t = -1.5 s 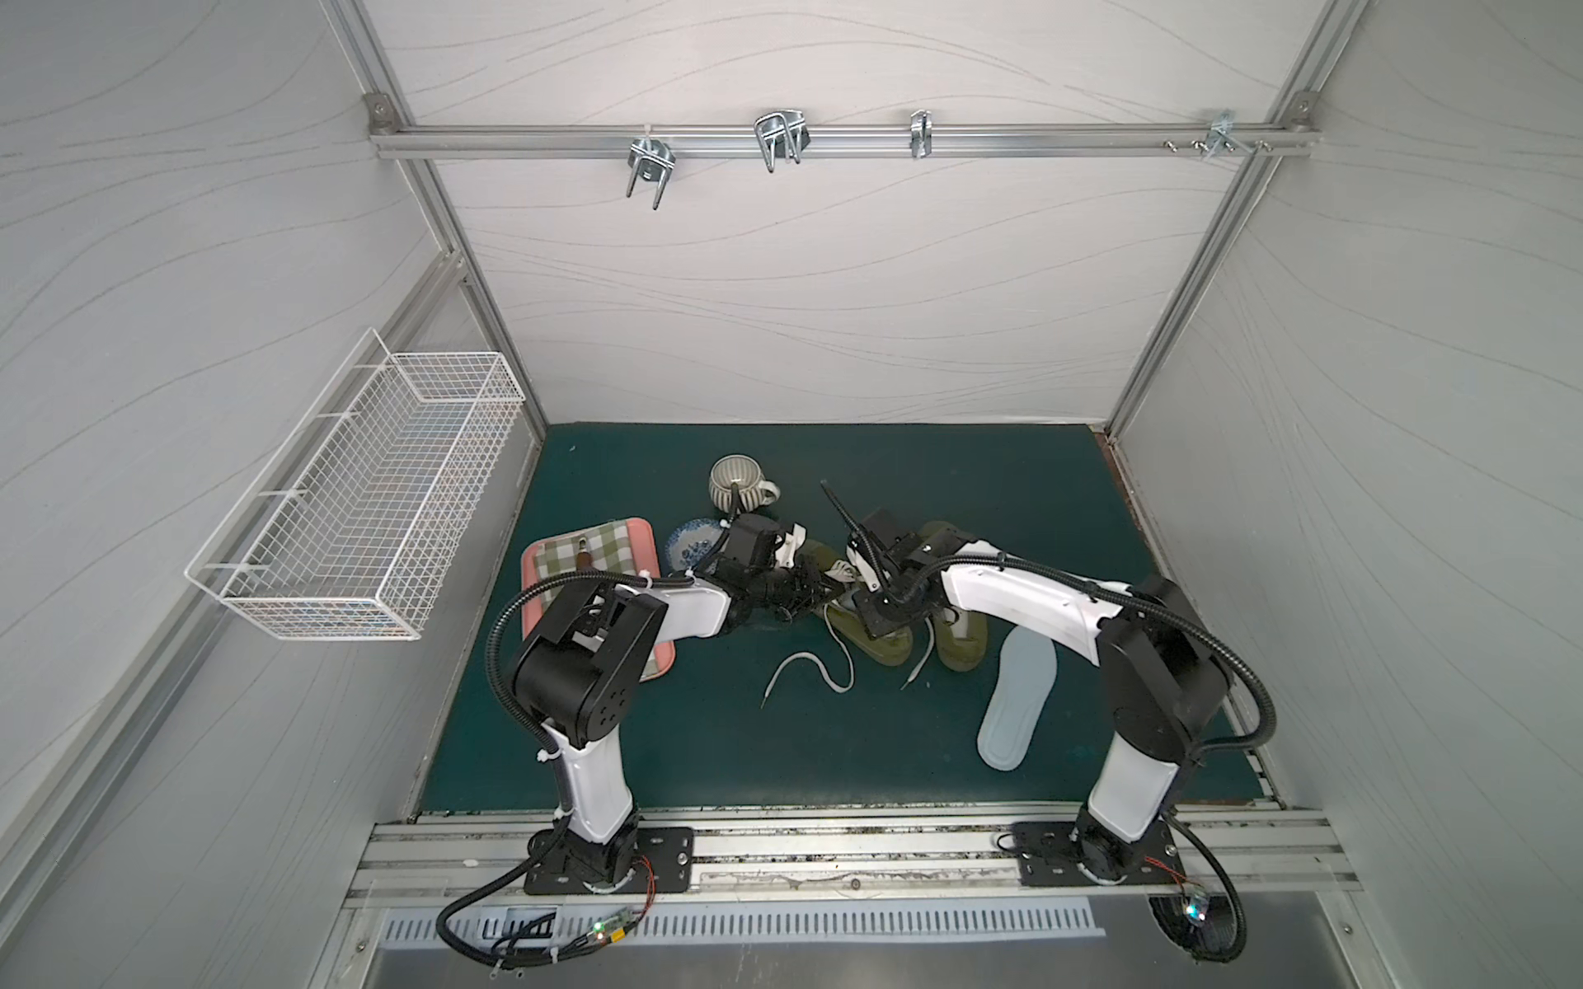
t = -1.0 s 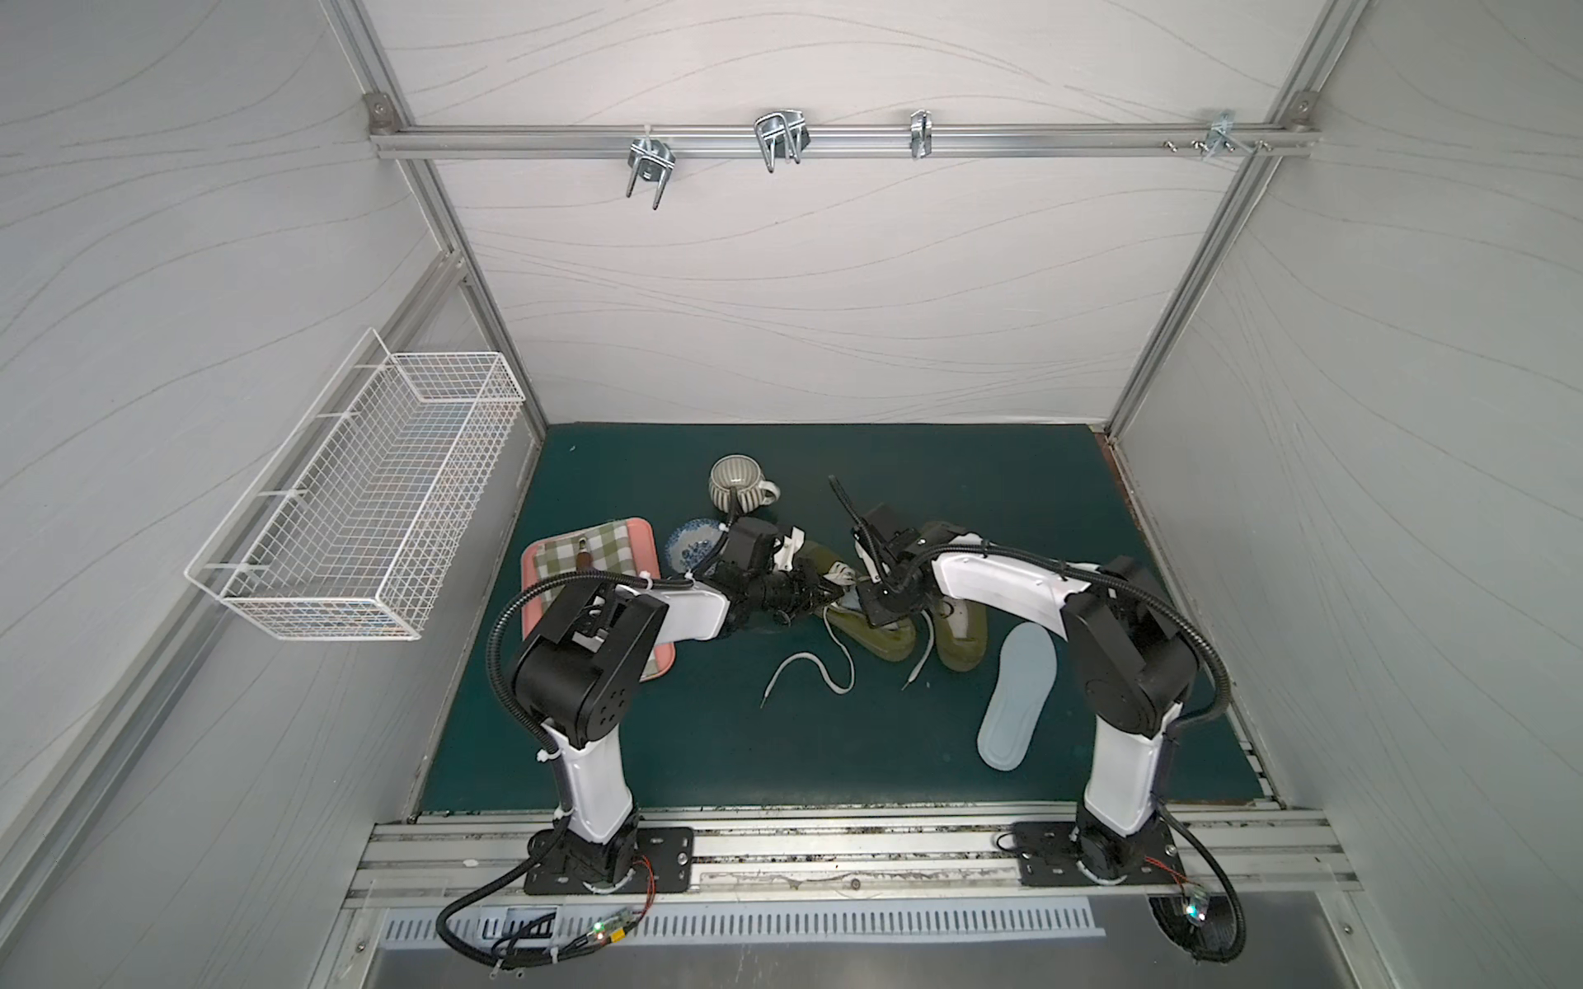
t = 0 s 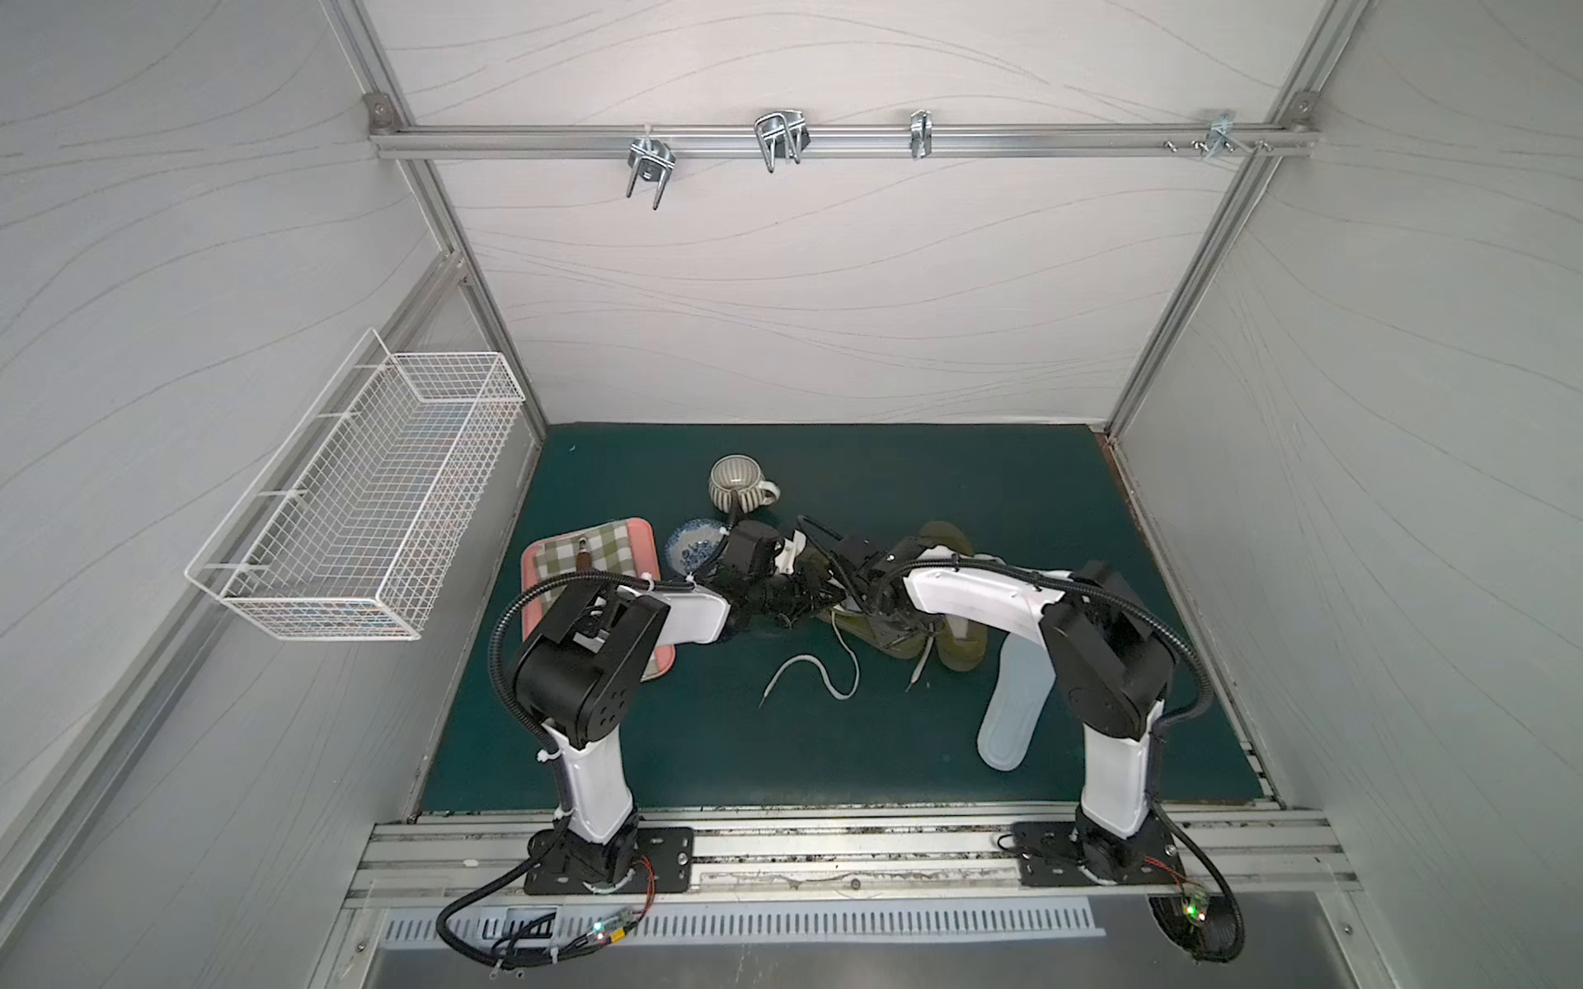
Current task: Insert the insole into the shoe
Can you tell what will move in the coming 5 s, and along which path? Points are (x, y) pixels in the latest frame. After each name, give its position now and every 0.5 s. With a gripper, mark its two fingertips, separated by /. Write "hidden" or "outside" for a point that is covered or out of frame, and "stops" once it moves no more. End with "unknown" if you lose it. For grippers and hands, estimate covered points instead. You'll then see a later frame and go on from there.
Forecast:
olive green shoe: (863, 606) (863, 608) (863, 609) (862, 611) (856, 611) (839, 608) (839, 601) (834, 554) stops
light blue insole: (866, 606) (866, 607) (866, 608) (865, 608) (863, 608) (846, 603) (841, 598) (836, 551) stops
left gripper: (843, 588)/(843, 596) (845, 590)/(845, 598) (847, 592)/(847, 599) (848, 591)/(848, 598) (848, 576)/(843, 584) (834, 571)/(829, 579) (829, 561)/(821, 566) (831, 519)/(824, 524) (826, 527)/(819, 532) (837, 537)/(816, 545) (844, 544)/(819, 554)
right gripper: (848, 603)/(856, 611) (855, 611)/(864, 619) (862, 619)/(872, 627) (873, 619)/(884, 627) (900, 586)/(913, 596) (930, 593)/(937, 606) (933, 598)/(940, 611) (935, 598)/(942, 611) stops

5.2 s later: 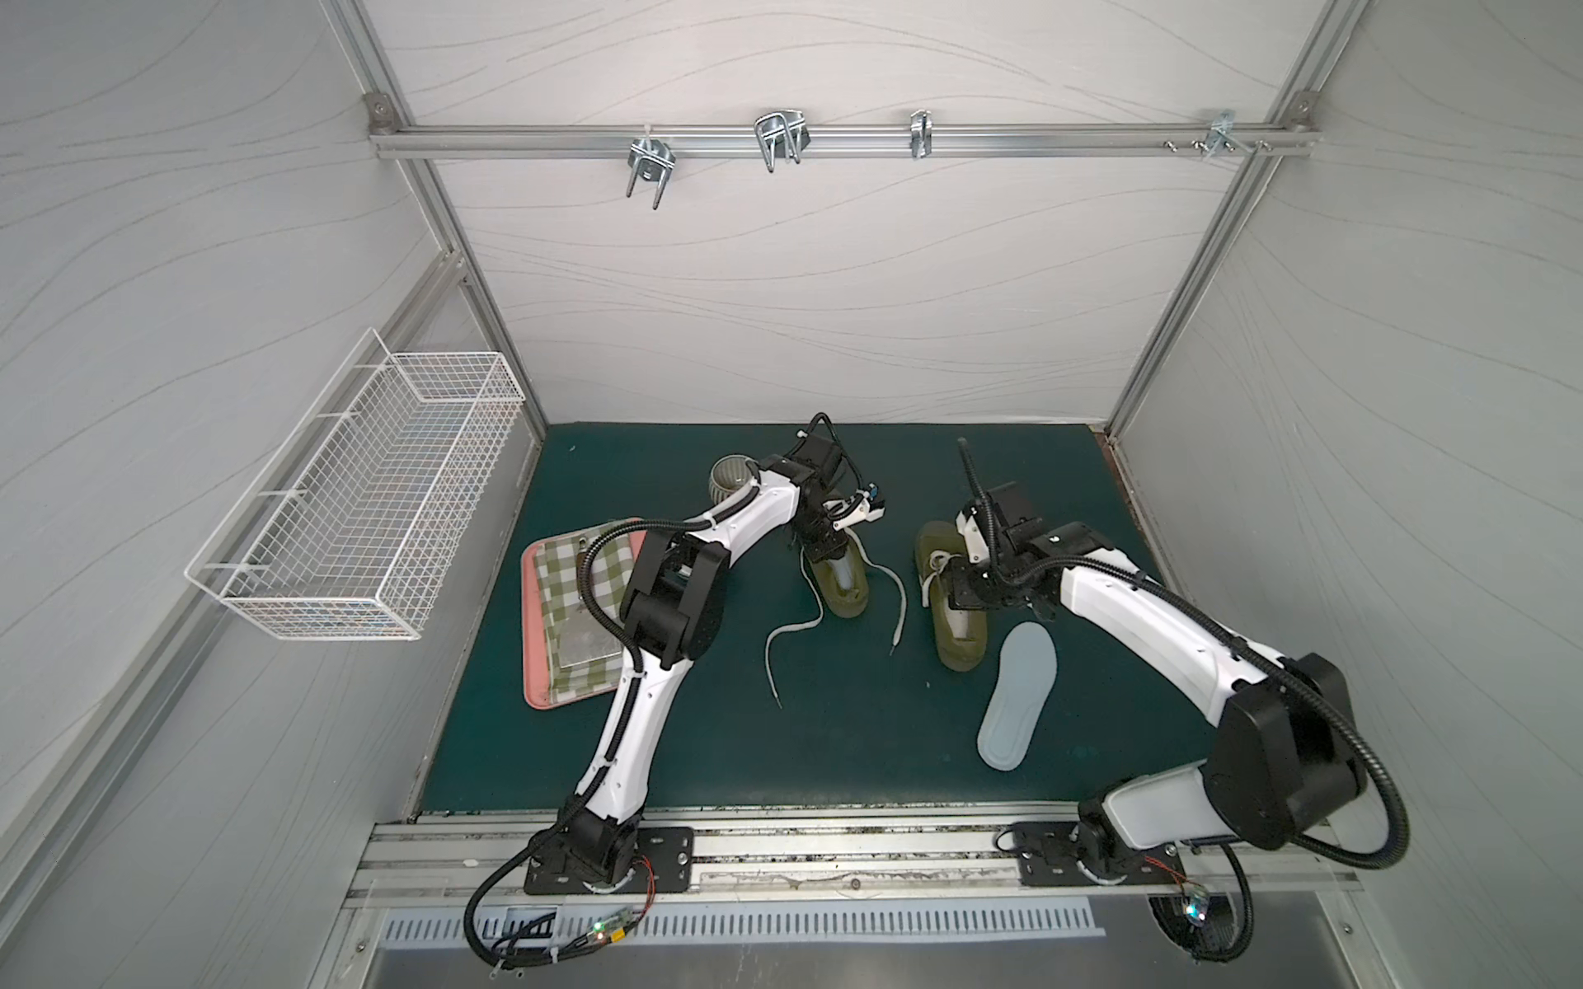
olive green shoe: (952, 596) (952, 596) (952, 596) (952, 596) (952, 596) (952, 596) (951, 596) (950, 596) (929, 592) stops
left gripper: (846, 549)/(821, 559) (858, 565)/(834, 577) (871, 581)/(846, 596) (876, 581)/(853, 598) (895, 579)/(873, 593) (939, 589)/(918, 606) (947, 587)/(927, 602) (947, 581)/(927, 593) (930, 585)/(912, 600) (917, 586)/(900, 603) (903, 592)/(886, 609)
right gripper: (950, 596)/(957, 608) (958, 595)/(966, 607) (967, 593)/(974, 606) (955, 598)/(962, 611) (960, 588)/(967, 601) (958, 584)/(963, 597) (956, 582)/(961, 594) (955, 581)/(960, 591) (944, 574)/(949, 582) (934, 567)/(939, 577) (1000, 614)/(1019, 633)

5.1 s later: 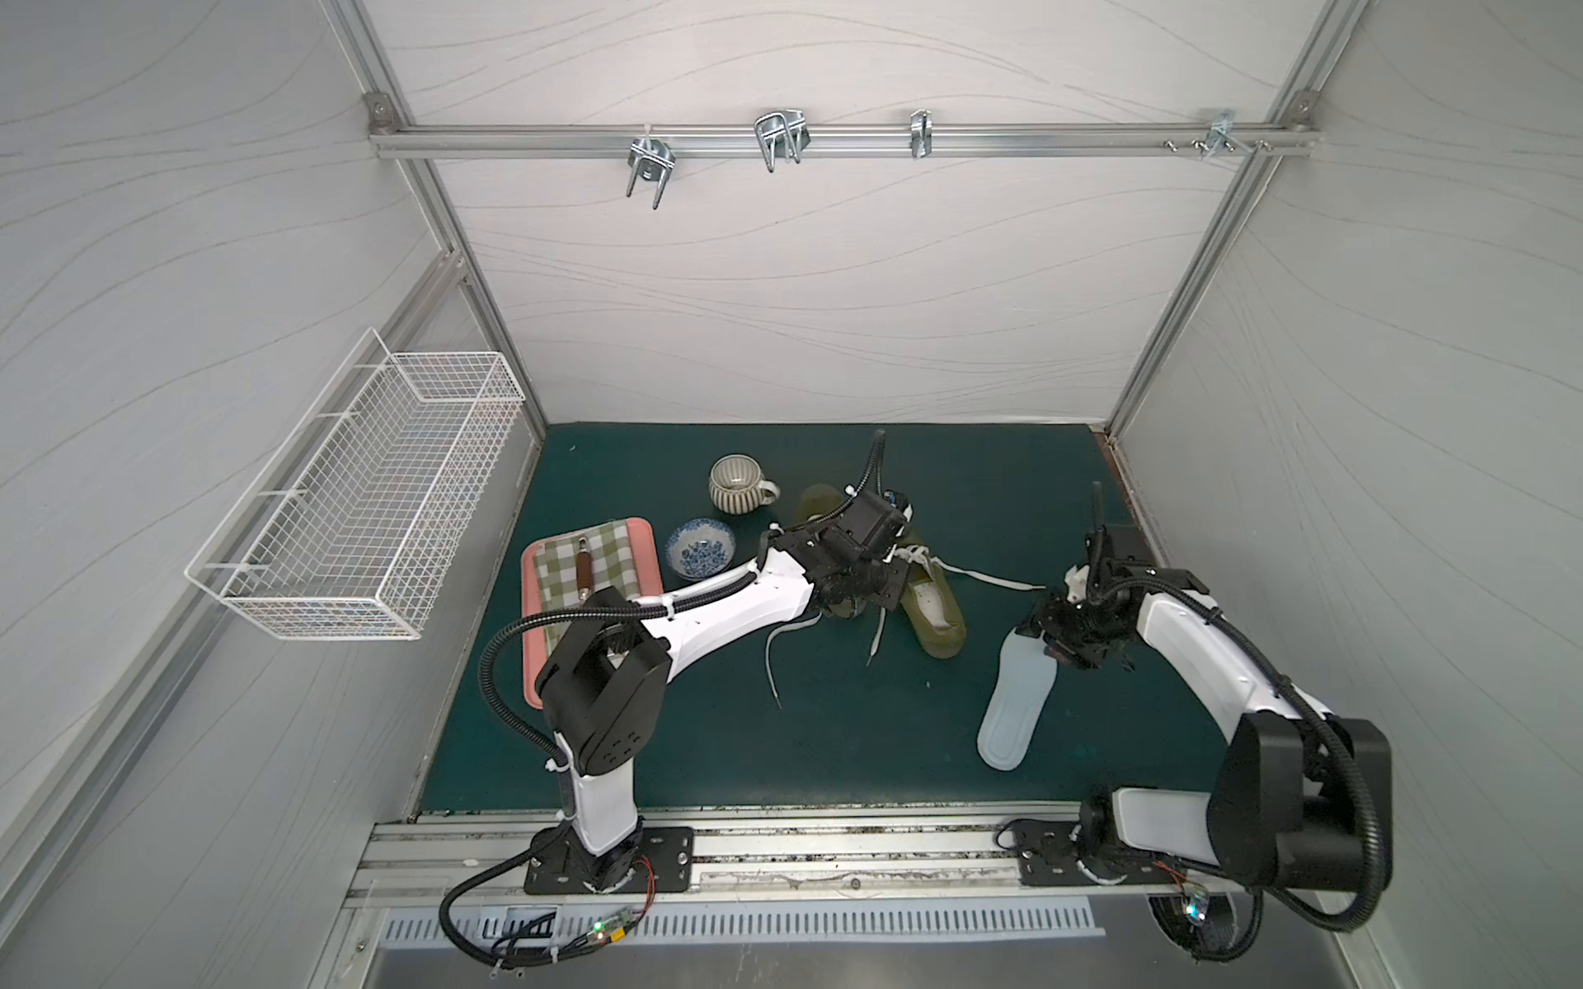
light blue insole: (1017, 695) (1017, 695) (1017, 695) (996, 649) (970, 591) (923, 559) (876, 577) (842, 588) (840, 586) (841, 588) (825, 586)
left gripper: (900, 593)/(883, 611) (900, 598)/(883, 616) (902, 602)/(885, 620) (885, 593)/(870, 612) (864, 579)/(850, 602) (848, 566)/(839, 596) (831, 558)/(826, 585) (821, 555)/(819, 574) (815, 554)/(813, 565) (814, 560)/(811, 568) (803, 560)/(800, 567)
right gripper: (1017, 626)/(1039, 648) (1029, 677)/(1051, 707) (1027, 692)/(1041, 711) (1010, 649)/(1019, 664) (989, 593)/(994, 605) (945, 559)/(947, 569) (900, 573)/(902, 581) (865, 579)/(867, 587) (863, 579)/(865, 586) (863, 581)/(868, 590) (858, 577)/(867, 599)

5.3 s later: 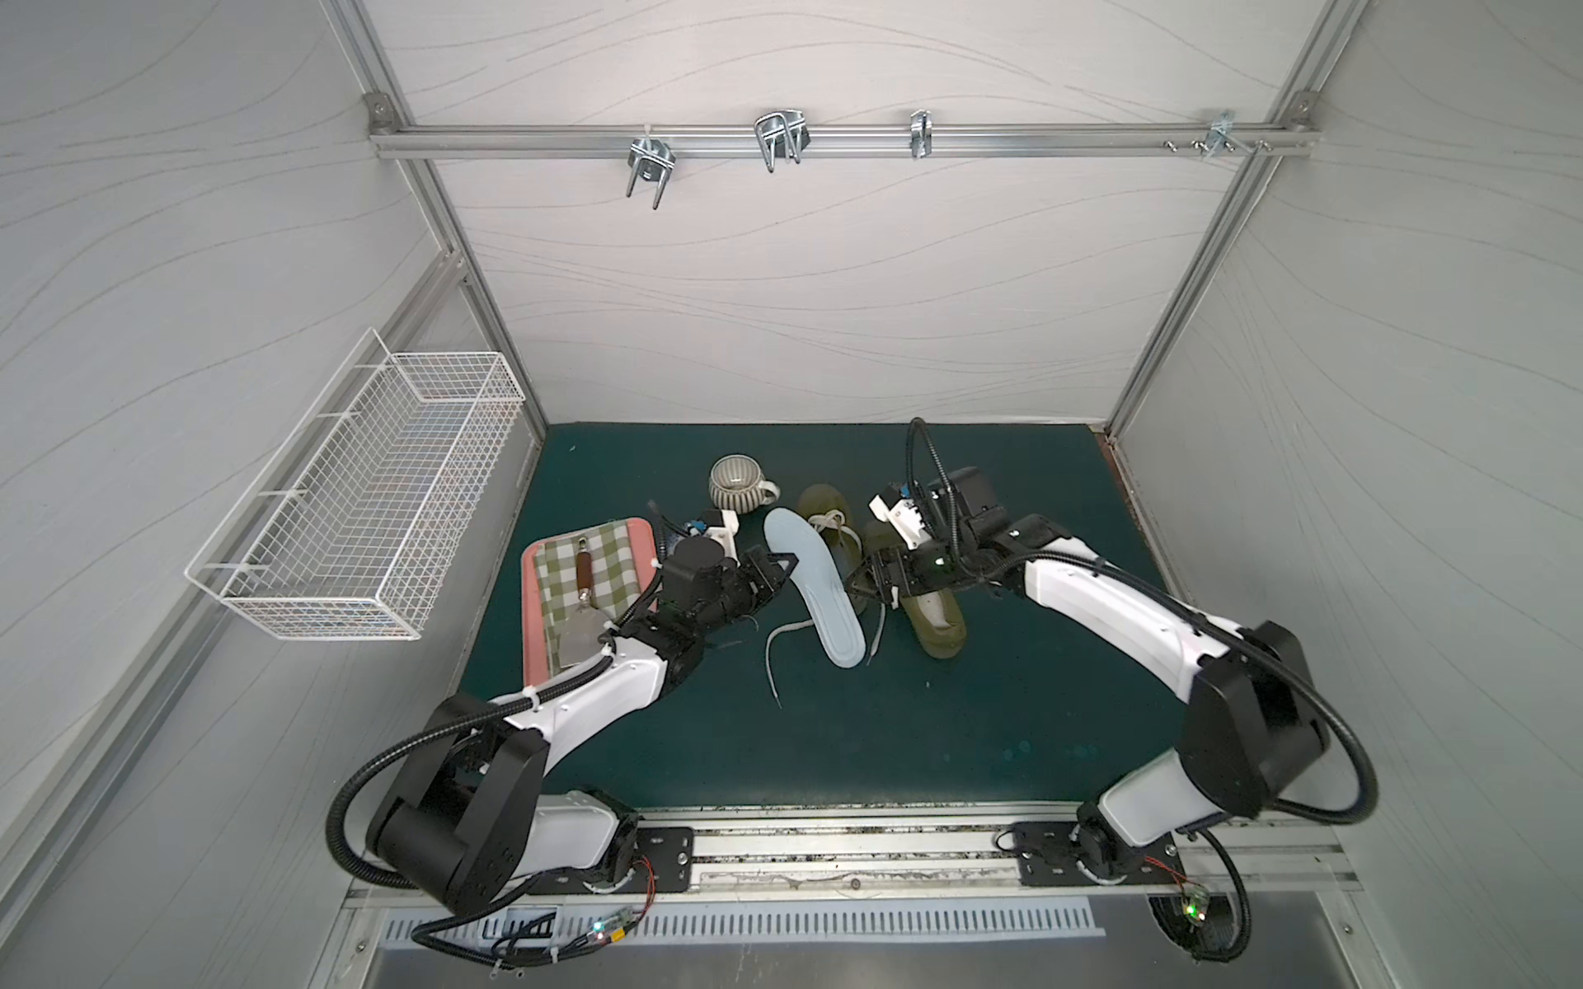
light blue insole: (814, 584) (787, 595) (778, 594) (777, 591) (778, 589) (779, 586) (779, 583) (797, 574) (887, 556) (971, 569) (1008, 573)
left gripper: (794, 559)/(791, 566) (763, 574)/(760, 582) (751, 575)/(749, 582) (749, 573)/(747, 580) (749, 572)/(747, 580) (749, 571)/(747, 579) (750, 567)/(747, 577) (752, 560)/(749, 579) (774, 558)/(767, 584) (869, 569)/(853, 598) (925, 575)/(901, 602)
right gripper: (853, 574)/(866, 606) (796, 592)/(825, 624) (774, 596)/(808, 626) (771, 599)/(804, 627) (770, 602)/(800, 629) (769, 605)/(797, 630) (771, 603)/(794, 625) (797, 589)/(811, 605) (884, 573)/(897, 585) (963, 580)/(977, 593) (996, 583)/(1012, 595)

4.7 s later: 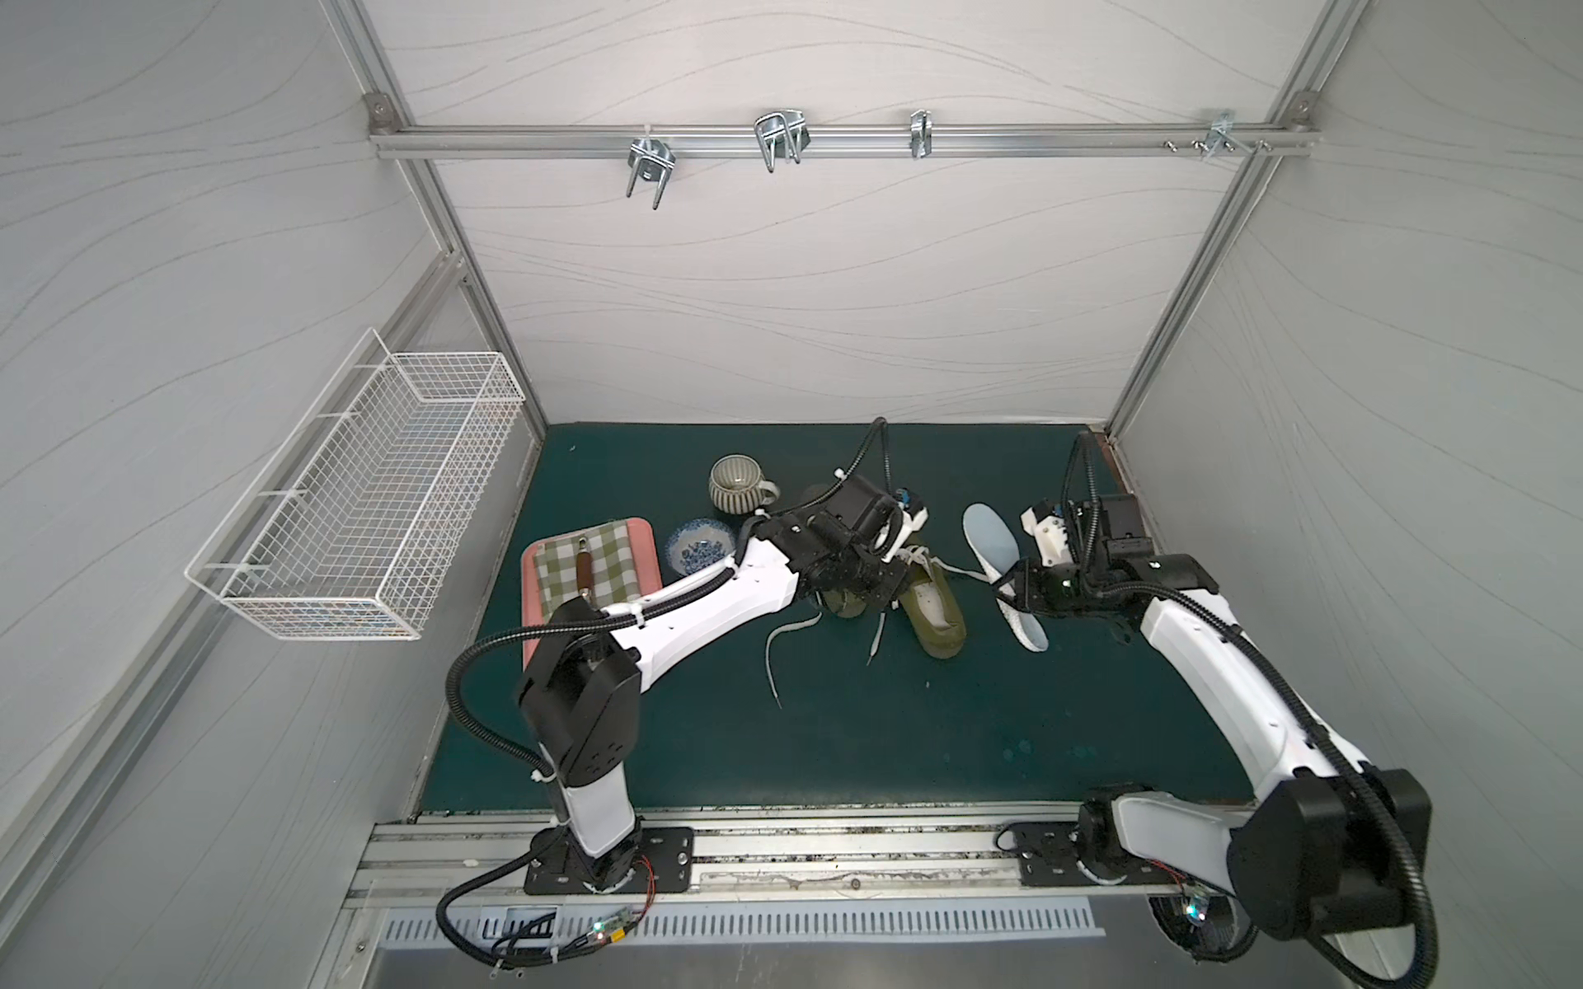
light blue insole: (1004, 574) (1010, 572) (1014, 571) (1012, 572) (1012, 575) (1014, 578) (1028, 592) (1039, 590) (1027, 583) (1006, 594) (985, 604)
left gripper: (908, 574)/(888, 603) (936, 577)/(910, 602) (953, 579)/(923, 601) (944, 576)/(914, 598) (941, 576)/(911, 596) (942, 580)/(912, 598) (940, 589)/(913, 604) (936, 590)/(915, 602) (929, 575)/(915, 584) (918, 573)/(908, 580) (910, 563)/(902, 568)
right gripper: (994, 584)/(1009, 596) (997, 582)/(1014, 594) (999, 581)/(1017, 593) (1000, 581)/(1017, 594) (1001, 583)/(1019, 596) (1006, 584)/(1023, 596) (1019, 601)/(1034, 614) (1027, 600)/(1041, 612) (1015, 595)/(1030, 607) (995, 608)/(1010, 620) (978, 615)/(991, 627)

